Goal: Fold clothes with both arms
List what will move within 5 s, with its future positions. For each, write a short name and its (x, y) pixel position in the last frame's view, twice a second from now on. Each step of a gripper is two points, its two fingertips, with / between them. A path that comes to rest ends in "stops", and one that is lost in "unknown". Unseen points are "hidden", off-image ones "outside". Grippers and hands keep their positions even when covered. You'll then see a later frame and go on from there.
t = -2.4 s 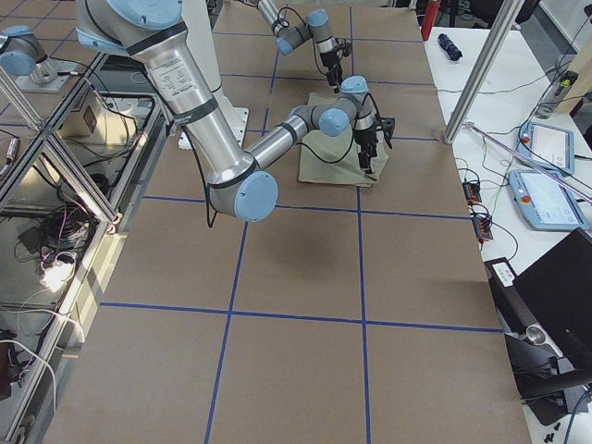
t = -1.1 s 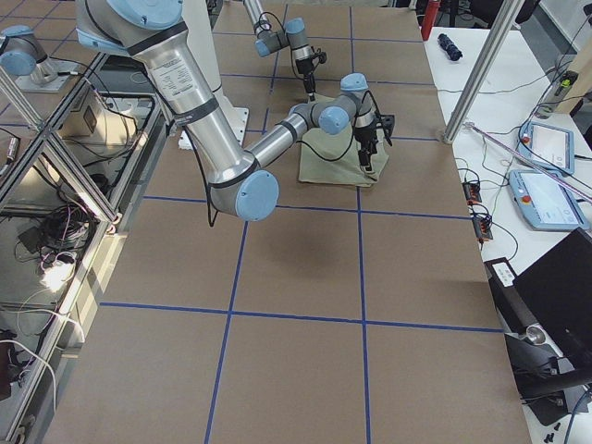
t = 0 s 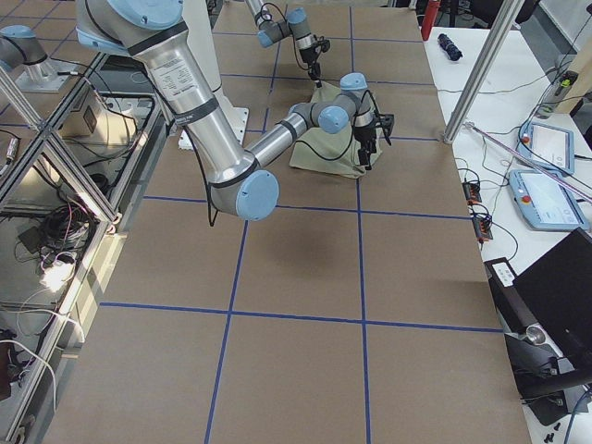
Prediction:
olive green garment: (335, 135) (350, 128) (365, 121) (374, 117) stops
robot's left gripper: (329, 84)/(328, 84) (379, 81)/(379, 82) (402, 79)/(402, 79) (396, 76)/(391, 84) (391, 72)/(385, 82) stops
robot's right gripper: (374, 154)/(369, 170) (373, 153)/(368, 169) (369, 147)/(364, 163) (365, 132)/(357, 147) (364, 135)/(356, 148) (356, 141)/(349, 152) (353, 144)/(348, 153) (353, 145)/(349, 153) (353, 145)/(349, 153) (351, 145)/(348, 151) (351, 146)/(350, 146)

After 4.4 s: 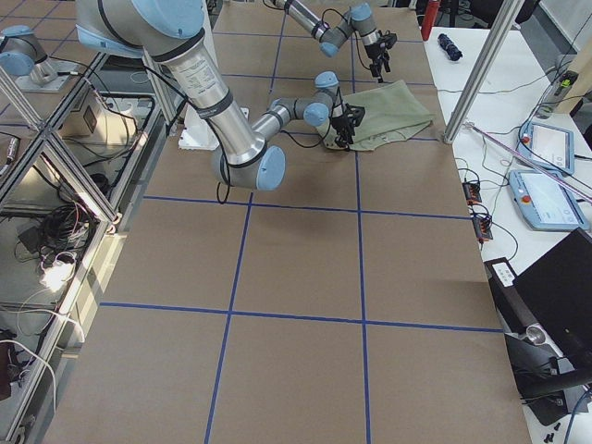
olive green garment: (375, 117) (375, 118) (376, 119) (359, 127) (343, 135) stops
robot's left gripper: (388, 74)/(381, 84) (388, 74)/(381, 84) (388, 74)/(381, 84) (388, 74)/(381, 84) (386, 76)/(380, 86) (385, 77)/(379, 87) (384, 78)/(378, 88) (383, 80)/(377, 89) stops
robot's right gripper: (351, 144)/(348, 151) (351, 146)/(350, 147) (345, 144)/(345, 144) (312, 144)/(312, 145) (298, 146)/(298, 147) (296, 139)/(294, 148) (290, 138)/(292, 149) (289, 143)/(292, 150) (289, 146)/(290, 150) (291, 148)/(291, 149) (288, 160)/(288, 160)

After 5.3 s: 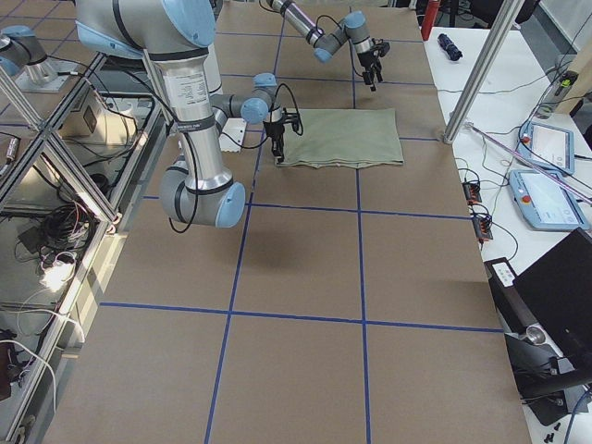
robot's left gripper: (380, 83)/(374, 92) (378, 84)/(372, 93) (348, 89)/(343, 94) (309, 93)/(308, 96) (288, 107)/(290, 109) (282, 110)/(285, 112) stops
robot's right gripper: (282, 161)/(282, 162) (288, 146)/(285, 158) (293, 139)/(288, 157) (296, 138)/(289, 158) (297, 139)/(290, 159) (297, 139)/(290, 158) (297, 139)/(290, 158) (298, 138)/(290, 158) (299, 139)/(289, 157) (296, 141)/(285, 155) (290, 143)/(279, 157)

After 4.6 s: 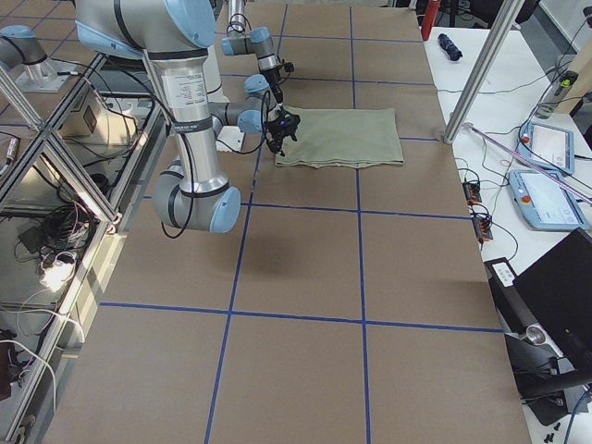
olive green garment: (340, 138) (340, 138) (340, 138) (340, 138) (340, 138) (331, 135) (318, 130) (311, 129) (315, 131) (319, 134) (321, 135)
robot's left gripper: (281, 113)/(282, 113) (281, 113)/(281, 113) (281, 113)/(281, 113) (281, 113)/(281, 113) (281, 113)/(281, 113) (280, 106)/(280, 106) (267, 69)/(267, 69) (273, 73)/(273, 73) (310, 90)/(310, 90) (333, 98)/(333, 98) (341, 100)/(341, 100)
robot's right gripper: (295, 142)/(284, 156) (289, 143)/(278, 157) (289, 143)/(279, 156) (287, 148)/(281, 156) (285, 149)/(284, 151) (285, 140)/(284, 141) (270, 112)/(269, 113) (277, 111)/(276, 112) (309, 123)/(308, 124) (329, 130)/(328, 131) (339, 135)/(338, 136)

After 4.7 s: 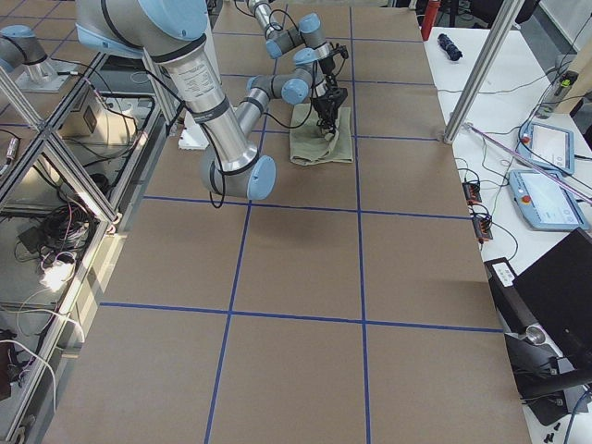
robot's left gripper: (338, 100)/(338, 100) (343, 100)/(343, 100) (344, 99)/(343, 101) (342, 94)/(339, 102) (341, 94)/(339, 102) (342, 94)/(339, 101) (341, 94)/(338, 101) (340, 97)/(338, 105) (341, 104)/(339, 113) (351, 104)/(349, 115) (374, 84)/(372, 97)
robot's right gripper: (334, 132)/(333, 133) (340, 137)/(340, 138) (345, 136)/(341, 143) (339, 121)/(331, 135) (324, 130)/(319, 142) (334, 140)/(330, 151) (363, 154)/(360, 164) (379, 146)/(376, 159) (378, 137)/(375, 152) stops

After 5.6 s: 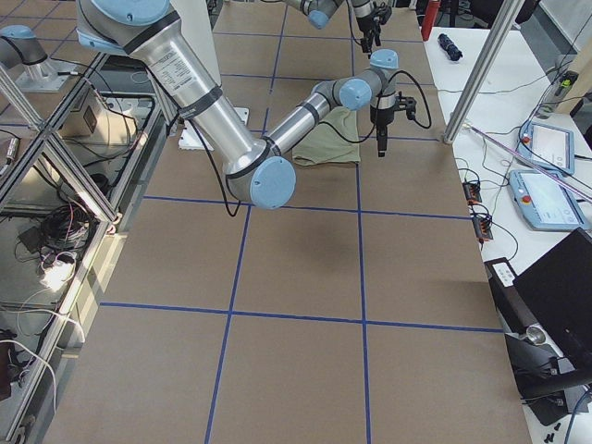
robot's left gripper: (378, 53)/(372, 65) (376, 1)/(365, 12) outside outside outside outside outside stops
robot's right gripper: (380, 139)/(380, 154) (376, 185)/(384, 205) (322, 272)/(327, 302) (291, 293)/(290, 326) (295, 287)/(295, 320) stops

